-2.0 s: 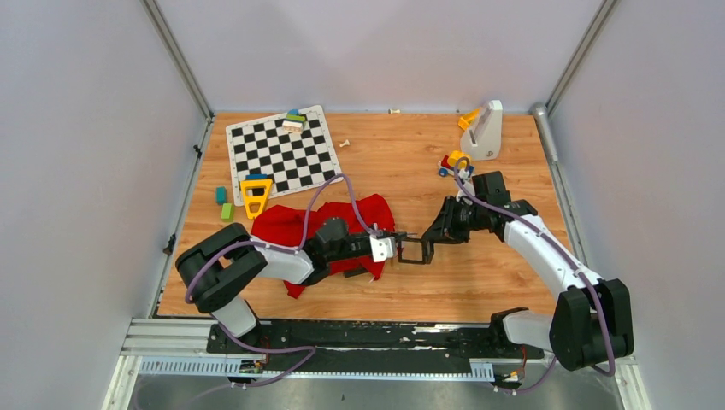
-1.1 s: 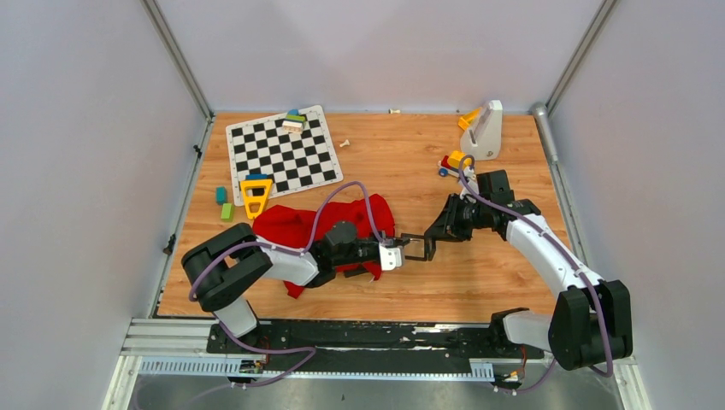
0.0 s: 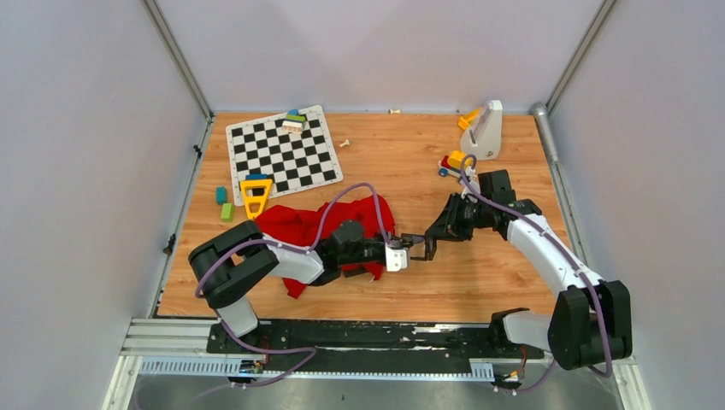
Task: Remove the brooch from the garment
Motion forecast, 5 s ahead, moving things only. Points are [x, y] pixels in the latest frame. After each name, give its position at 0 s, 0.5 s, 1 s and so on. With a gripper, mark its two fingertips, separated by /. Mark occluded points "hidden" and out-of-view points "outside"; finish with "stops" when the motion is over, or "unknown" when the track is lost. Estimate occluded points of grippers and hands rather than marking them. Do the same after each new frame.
red garment: [324, 237] [324, 237] [325, 237] [327, 239] [327, 239] [327, 239] [327, 239] [327, 239] [330, 228] [333, 213] [321, 180]
black square display box: [420, 247] [428, 241] [442, 229] [457, 214] [458, 213] [458, 212] hidden hidden hidden [458, 212] [458, 212]
blue round brooch: [416, 240] [426, 239] [442, 228] [457, 213] [458, 212] [458, 211] hidden hidden hidden [458, 211] [458, 211]
robot's left gripper: [413, 242]/[414, 244] [416, 242]/[416, 256] [412, 229]/[416, 245] [403, 222]/[409, 235] [401, 223]/[408, 236] [388, 206]/[400, 221] [323, 202]/[347, 210] [279, 231]/[307, 228] [291, 225]/[311, 219] [292, 164]/[292, 164] [239, 109]/[239, 109]
robot's right gripper: [427, 234]/[430, 235] [434, 229]/[437, 230] [454, 216]/[457, 218] [458, 203]/[462, 205] [451, 198]/[467, 205] [429, 207]/[458, 215] [385, 222]/[410, 219] [361, 223]/[386, 216] [377, 213]/[377, 213] [407, 166]/[408, 166] [431, 127]/[432, 127]

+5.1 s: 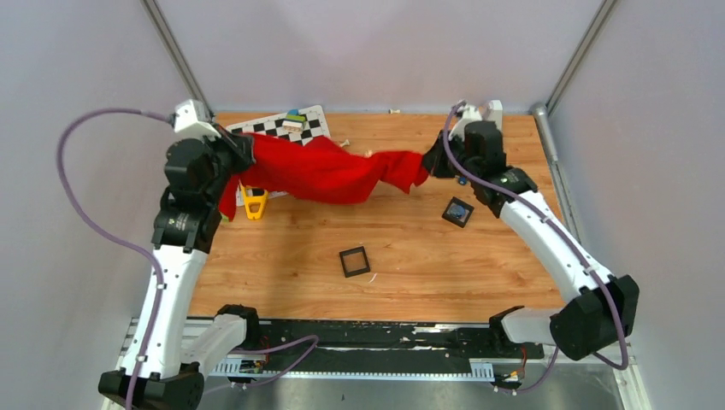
red garment: [318, 171] [332, 219] stops
gold leaf brooch: [368, 153] [365, 235] [365, 236] hidden hidden [369, 250] [369, 248] [371, 247] [372, 248] stops
robot's left gripper: [251, 136]/[251, 136] [261, 220]/[266, 217] [293, 213]/[316, 214] [355, 224]/[368, 232] [373, 241]/[374, 241] [370, 254]/[371, 255] [350, 238]/[360, 245] [357, 241]/[367, 248] [357, 242]/[368, 249] [361, 242]/[371, 249] [365, 242]/[374, 251]
robot's right gripper: [422, 160]/[423, 160] [403, 252]/[405, 253] [396, 229]/[420, 230] [384, 211]/[400, 217] [381, 197]/[382, 197] [380, 178]/[381, 178] [380, 171]/[381, 171] [382, 202]/[400, 209] [379, 244]/[397, 247] [398, 250]/[399, 250] [400, 247]/[401, 248]

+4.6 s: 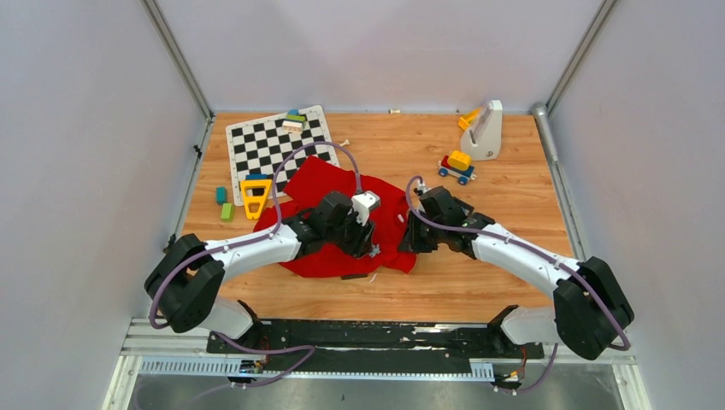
gold leaf brooch: [375, 250] [373, 253] hidden hidden hidden hidden [367, 259] [367, 262] [368, 265] [364, 262] [358, 255]
robot's left gripper: [362, 242]/[372, 250] [366, 243]/[376, 251] [364, 240]/[378, 249] [364, 249]/[379, 257] [369, 241]/[385, 248] [366, 248]/[375, 251] [368, 253]/[368, 253] [365, 256]/[370, 258] [366, 257]/[371, 260] [359, 254]/[367, 257] [349, 256]/[352, 257]
robot's right gripper: [399, 249]/[400, 249] [399, 247]/[399, 247] [395, 247]/[396, 247] [393, 249]/[394, 248] [394, 251]/[394, 251] [396, 250]/[397, 250] [396, 251]/[397, 251] [397, 253]/[397, 253] [396, 254]/[397, 254] [376, 246]/[377, 246] [373, 244]/[374, 244]

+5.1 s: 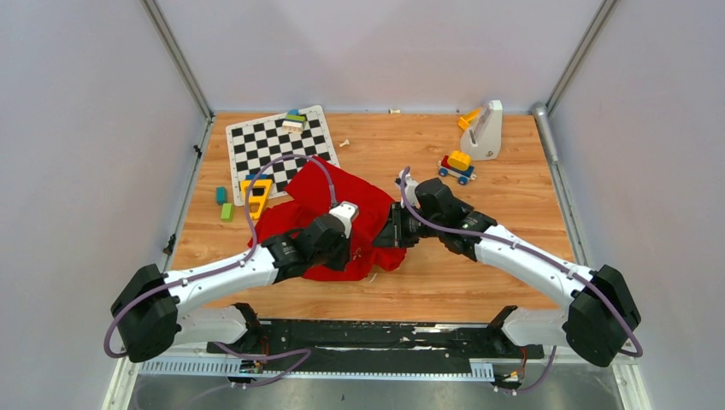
gold leaf brooch: [357, 254] [360, 255] [360, 254] [358, 253] [354, 251] [351, 246] [359, 239] [360, 240] [359, 240] [356, 239] [353, 237]
robot's left gripper: [347, 256]/[350, 257] [349, 255]/[363, 262] [357, 260]/[362, 262] [356, 255]/[356, 255] [349, 251]/[349, 251] [349, 251]/[349, 251] [358, 245]/[358, 245] [360, 246]/[360, 246] [359, 246]/[359, 246] [354, 245]/[354, 245] [350, 243]/[350, 243]
robot's right gripper: [373, 244]/[373, 244] [373, 245]/[373, 245] [373, 245]/[373, 245] [374, 246]/[375, 246] [386, 257]/[386, 257] [378, 253]/[394, 253] [365, 240]/[378, 240] [364, 237]/[369, 237] [363, 238]/[366, 238] [360, 244]/[368, 243] [364, 254]/[375, 252]

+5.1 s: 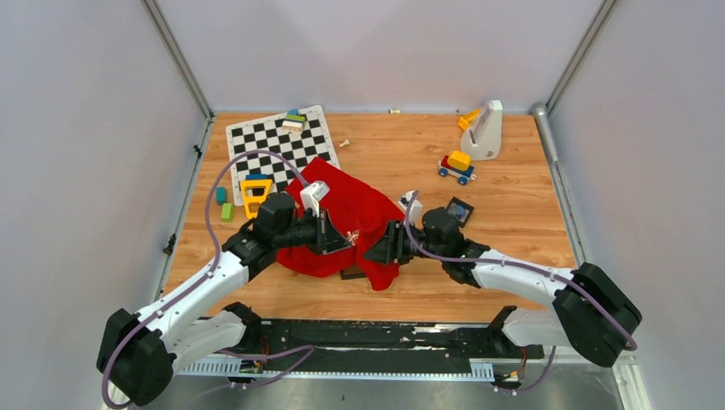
red garment: [336, 222] [335, 218] [358, 200] [367, 190] stops
gold leaf brooch: [352, 237] [338, 236] [330, 234] [341, 232] [355, 236] [359, 238] stops
robot's left gripper: [350, 242]/[350, 242] [335, 241]/[335, 241] [321, 236]/[321, 236] [337, 238]/[337, 238] [355, 242]/[355, 242] stops
robot's right gripper: [364, 255]/[372, 254] [362, 216]/[363, 216] [396, 130]/[398, 130] [386, 187]/[403, 187] [374, 235]/[381, 226] [365, 240]/[369, 233] [363, 238]/[366, 234] [362, 234]/[363, 232] [362, 232]/[363, 231] [362, 231]/[364, 230] [365, 226]/[371, 222]

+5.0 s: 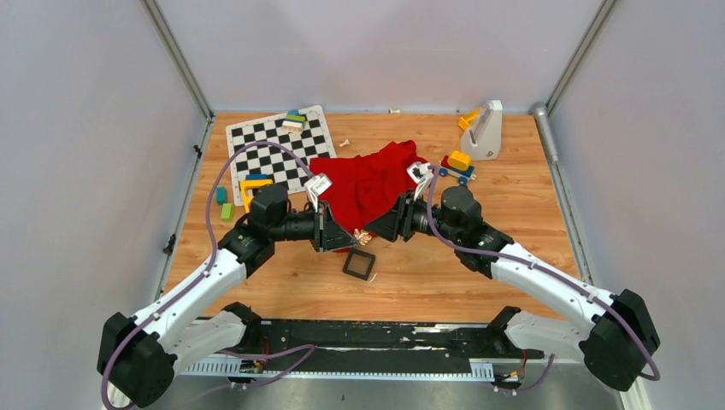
black square display box: [359, 264] [359, 264] [359, 264] [359, 264] [359, 264] [359, 264] [359, 264] [359, 264] [358, 262] [354, 258] [334, 241]
gold leaf brooch: [362, 237] [339, 237] hidden hidden hidden hidden hidden hidden hidden [358, 257] [346, 241]
robot's left gripper: [358, 242]/[358, 242] [336, 243]/[336, 243] [320, 238]/[320, 238] [326, 233]/[326, 233] [351, 222]/[351, 222] [340, 235]/[365, 254] [345, 259]/[372, 271] [342, 259]/[370, 270] [348, 260]/[366, 268] [348, 258]/[367, 265] [320, 243]/[337, 243]
robot's right gripper: [365, 226]/[371, 222] [367, 237]/[389, 232] [350, 257]/[384, 261] [379, 250]/[411, 259] [407, 238]/[435, 249] [407, 241]/[435, 249] [407, 242]/[435, 250] [407, 242]/[434, 251] [406, 243]/[434, 251] [395, 251]/[417, 255] [370, 236]/[386, 241]

